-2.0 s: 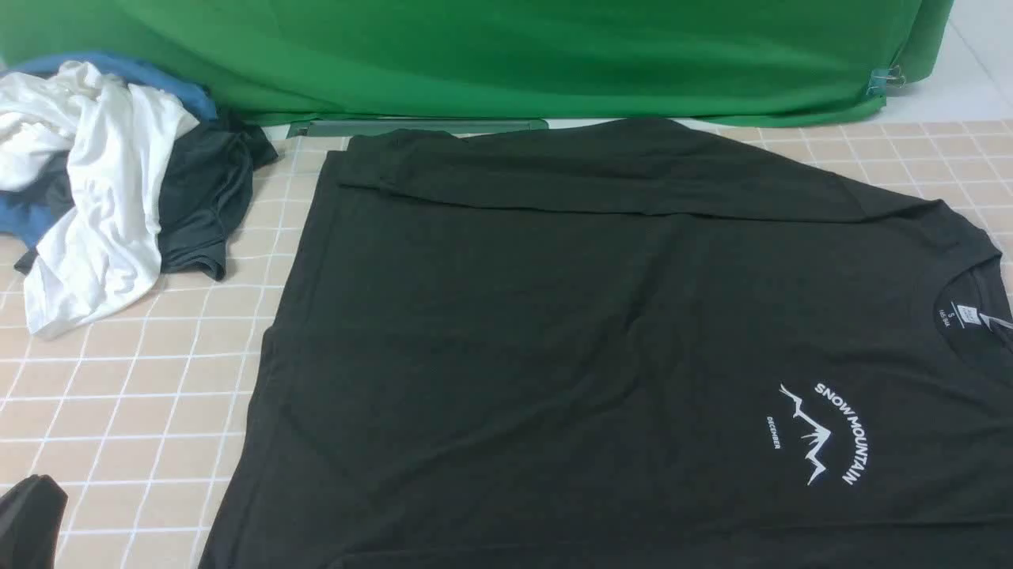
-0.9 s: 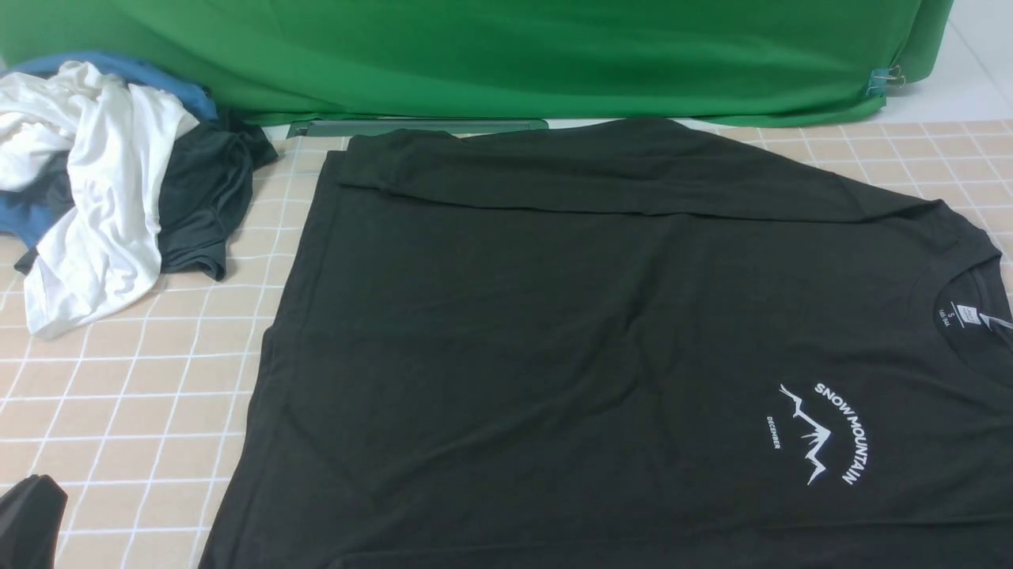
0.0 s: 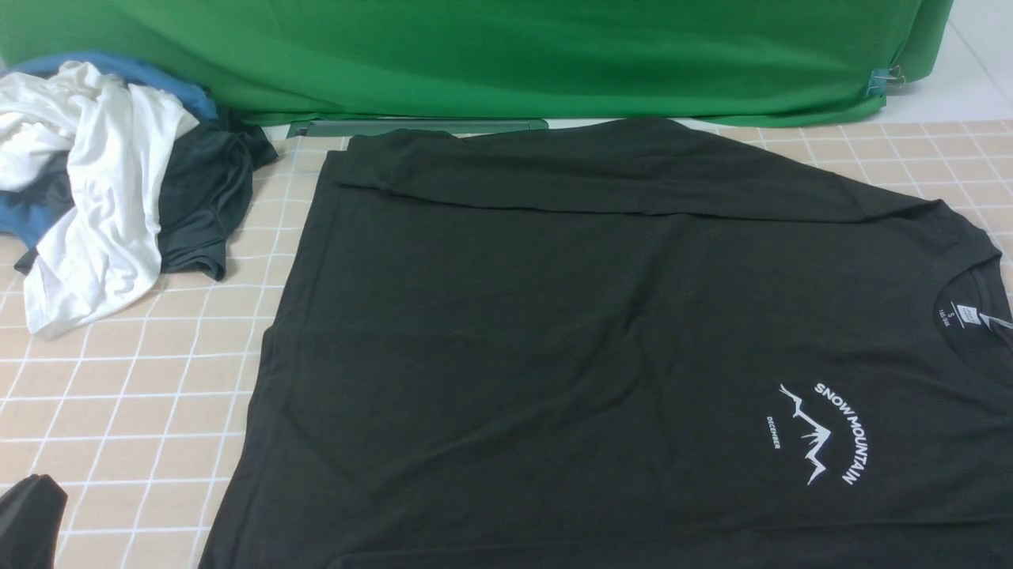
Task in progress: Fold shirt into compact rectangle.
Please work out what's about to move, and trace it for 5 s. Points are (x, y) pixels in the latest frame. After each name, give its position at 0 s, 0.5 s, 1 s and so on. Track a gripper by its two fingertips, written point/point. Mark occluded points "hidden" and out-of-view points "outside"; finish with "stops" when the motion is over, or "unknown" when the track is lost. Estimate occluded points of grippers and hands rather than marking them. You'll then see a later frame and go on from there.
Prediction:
dark long-sleeve shirt: (617, 367) (617, 367) (617, 367) (617, 367) (617, 367) (617, 367) (617, 367) (615, 364) (608, 356) (602, 350) (598, 348)
robot's left gripper: (38, 496)/(41, 495) (32, 447)/(33, 446) outside (113, 422)/(115, 420) outside outside outside outside (262, 308)/(267, 307) (277, 260)/(281, 260) (313, 268)/(317, 268)
robot's right gripper: outside outside outside outside (977, 370)/(983, 369) (974, 358)/(981, 356) (974, 358)/(981, 356) (973, 368)/(982, 365) stops

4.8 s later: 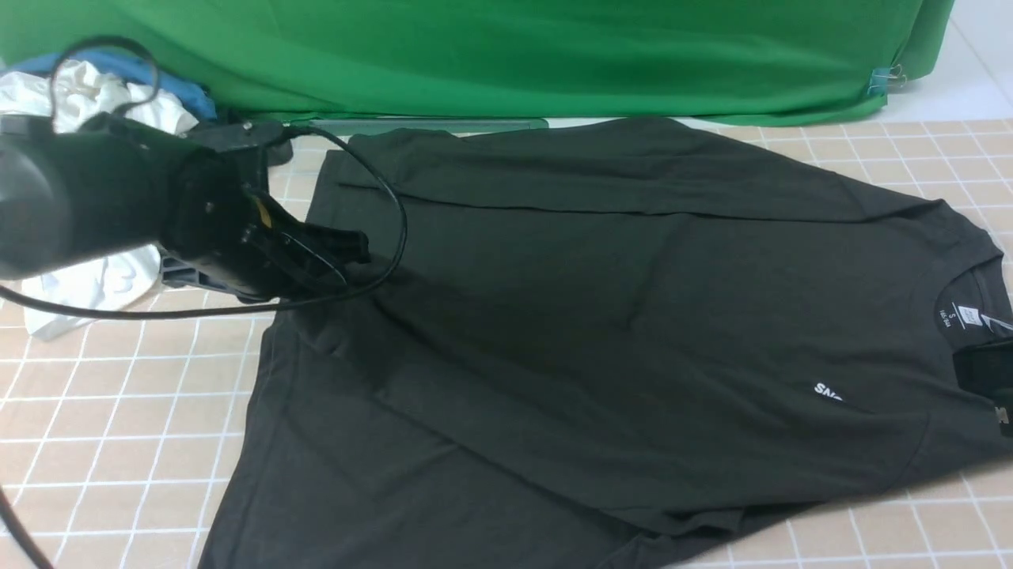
robot's left gripper: (303, 285)/(307, 285) (293, 235)/(303, 233) (254, 203)/(305, 178) (383, 172)/(417, 145) (400, 205)/(429, 176) (402, 169)/(427, 138) (400, 202)/(426, 172) (398, 188)/(411, 170) (392, 182)/(393, 181) (377, 150)/(379, 149) (338, 340)/(340, 339)
robot's right gripper: (970, 369)/(985, 365) (967, 369)/(987, 364) (961, 368)/(983, 364) (946, 341)/(968, 340) (958, 277)/(981, 276) (961, 266)/(985, 266) (969, 239)/(995, 239) (969, 239)/(995, 239) (972, 232)/(997, 233) (966, 236)/(993, 236) (964, 240)/(993, 239)

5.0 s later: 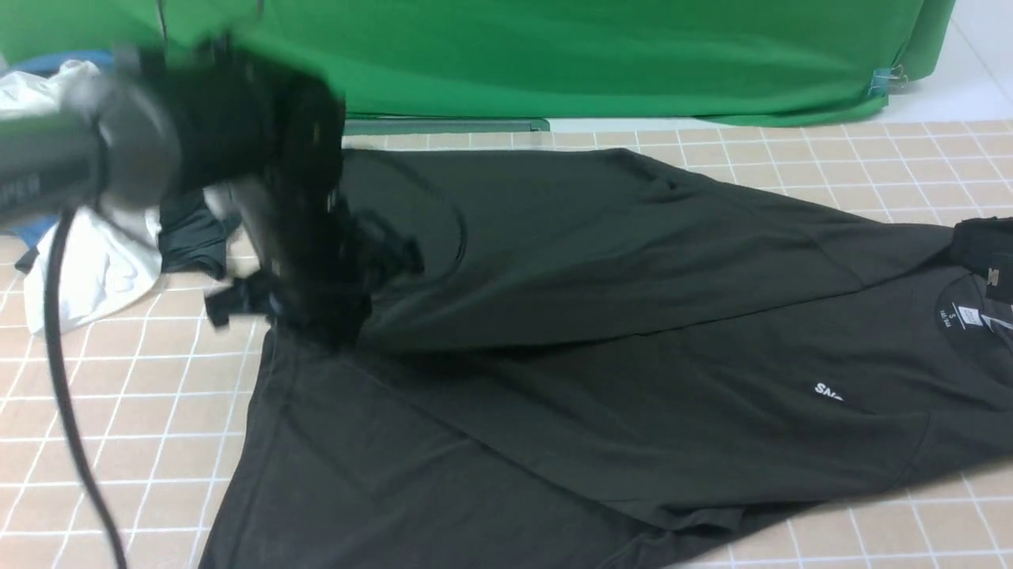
robot's left gripper: (338, 340)/(340, 339) (323, 380)/(354, 372) (295, 347)/(348, 338) (280, 364)/(284, 363) outside outside outside/(286, 567) outside (250, 522)/(255, 520) (231, 527)/(236, 526) (235, 509)/(240, 508)
robot's right gripper: (964, 240)/(993, 239) (964, 240)/(993, 239) (964, 240)/(994, 239) (957, 249)/(987, 249) (943, 267)/(975, 267) (943, 267)/(975, 267) (942, 267)/(975, 267) (937, 297)/(969, 296) outside outside outside

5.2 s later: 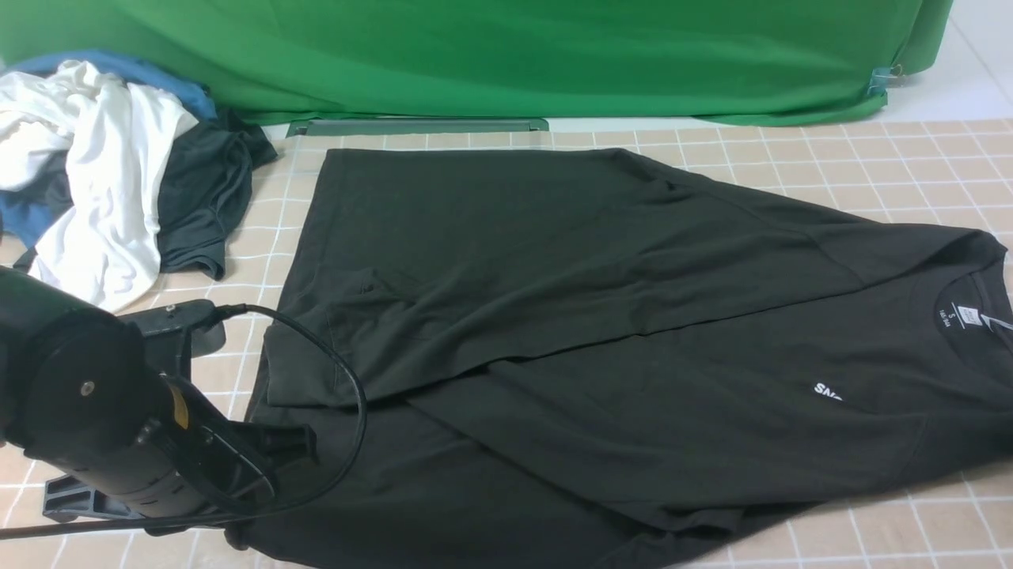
dark long-sleeve shirt: (598, 360) (598, 360) (600, 362) (609, 361) (614, 335) (619, 308) (627, 282) (636, 271) stops
robot's left gripper: (235, 509)/(240, 508) (230, 505)/(235, 504) (244, 495)/(249, 494) (221, 482)/(226, 481) (234, 460)/(239, 459) (302, 263)/(306, 262) (346, 181)/(349, 180) (356, 200)/(358, 199) stops
robot's right gripper: outside (1011, 417)/outside outside outside outside outside outside outside (1009, 182)/outside (702, 254)/(751, 225) (687, 274)/(733, 242)

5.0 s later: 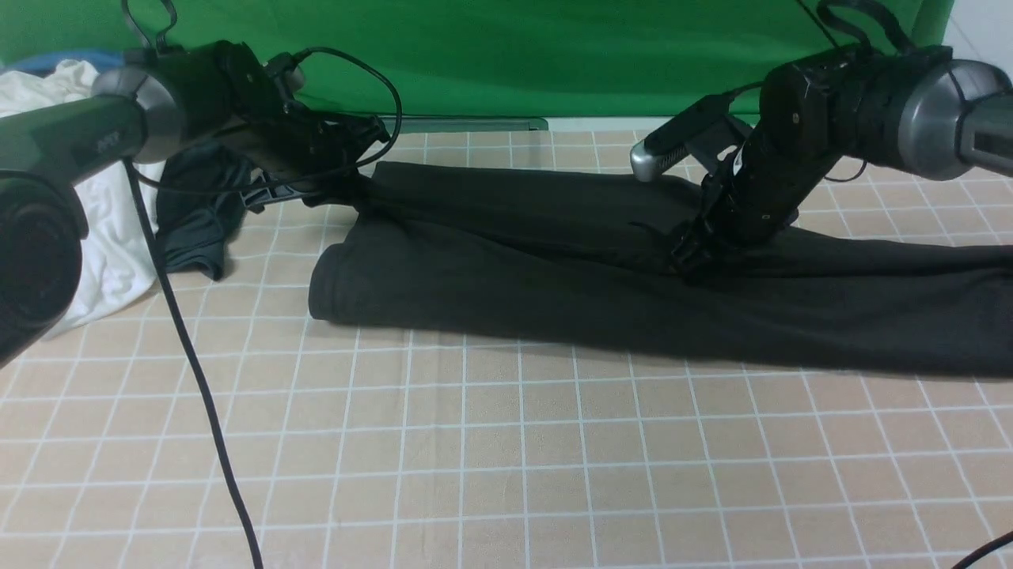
dark long-sleeve shirt: (636, 269) (637, 267) (641, 260) (641, 252) stops
robot's left gripper: (354, 193)/(357, 191) (353, 188)/(355, 187) (347, 149)/(350, 148) (342, 129)/(348, 126) (320, 136)/(365, 111) (323, 126)/(362, 104) (334, 114)/(372, 90) (334, 113)/(371, 89) (334, 102)/(370, 77) (381, 173)/(389, 168) (383, 144)/(388, 140)
robot's right gripper: (687, 274)/(733, 242) (700, 245)/(703, 242) (731, 157)/(735, 155) (705, 159)/(728, 150) (722, 157)/(724, 157) (641, 214)/(644, 213) (660, 205)/(662, 204) (651, 234)/(654, 234) (643, 138)/(645, 137) (704, 153)/(707, 153) (708, 153)/(711, 152)

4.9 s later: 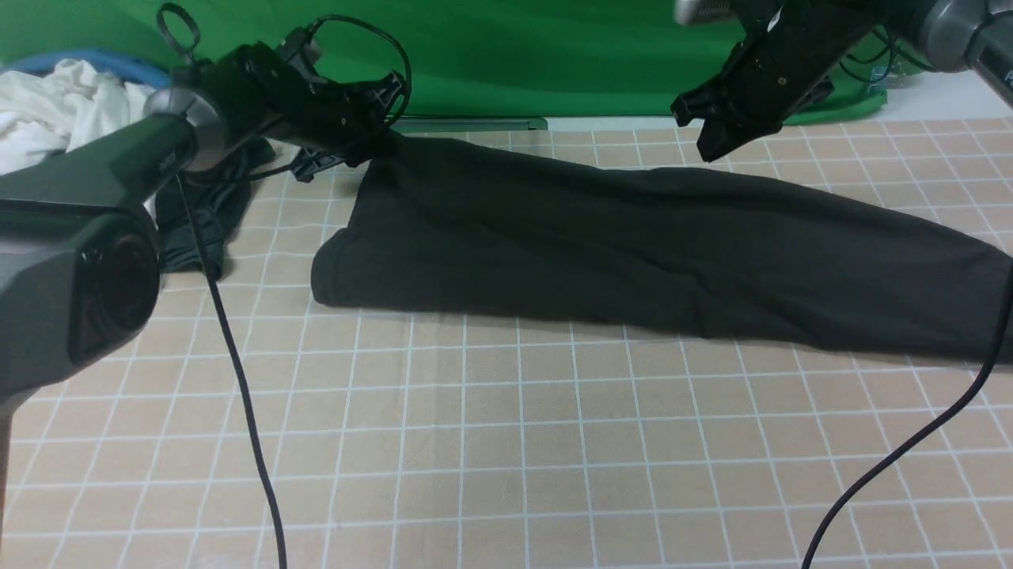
dark long-sleeve shirt: (641, 248) (641, 248) (641, 248) (641, 248) (641, 248) (633, 260) (618, 284) (611, 292) (607, 298) (588, 366) (575, 438)
robot's left gripper: (391, 139)/(393, 138) (306, 119)/(347, 97) (300, 303)/(345, 289) (314, 238)/(356, 222) (331, 280)/(367, 267) (337, 294)/(342, 292) (284, 369)/(290, 368) (282, 368)/(288, 367) (279, 368)/(285, 366) (233, 437)/(240, 436) outside
robot's right gripper: (705, 152)/(708, 152) (728, 163)/(731, 163) (783, 127)/(787, 126) (813, 159)/(817, 159) (813, 165)/(816, 164) (816, 167)/(819, 166) (967, 218)/(970, 218) (1007, 292)/outside (991, 320)/(1007, 322) outside outside

